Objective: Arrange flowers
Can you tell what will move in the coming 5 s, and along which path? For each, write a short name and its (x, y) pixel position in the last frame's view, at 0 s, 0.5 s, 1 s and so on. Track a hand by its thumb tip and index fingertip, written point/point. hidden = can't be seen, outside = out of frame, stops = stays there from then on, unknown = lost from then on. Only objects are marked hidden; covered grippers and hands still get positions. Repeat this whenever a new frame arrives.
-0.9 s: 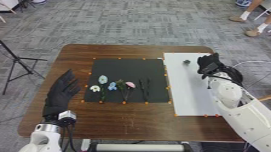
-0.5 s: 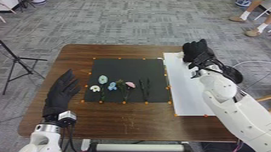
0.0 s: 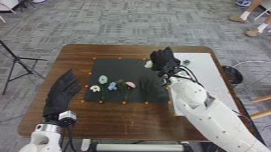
white flower: (151, 65) (146, 70) (144, 73) (143, 76) (142, 79) stops
right robot hand: (154, 66)/(151, 59) (148, 71)/(145, 64) (148, 72)/(146, 63) (148, 73)/(147, 61) (152, 73)/(151, 59) (170, 71)/(170, 57) (180, 69)/(180, 58) (179, 70)/(178, 61) (176, 71)/(174, 65) (167, 76)/(165, 68) (158, 81)/(156, 72)

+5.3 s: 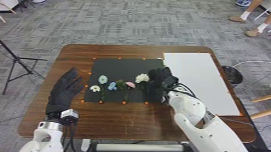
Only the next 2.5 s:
left robot hand: (62, 81)/(74, 68) (64, 78)/(77, 65) (67, 75)/(79, 62) (72, 76)/(83, 63) (77, 79)/(86, 65) (78, 79)/(89, 65)
right robot hand: (152, 84)/(151, 75) (185, 69)/(174, 60) (219, 54)/(198, 44) (231, 50)/(205, 43) (231, 53)/(204, 47) (231, 53)/(208, 43)

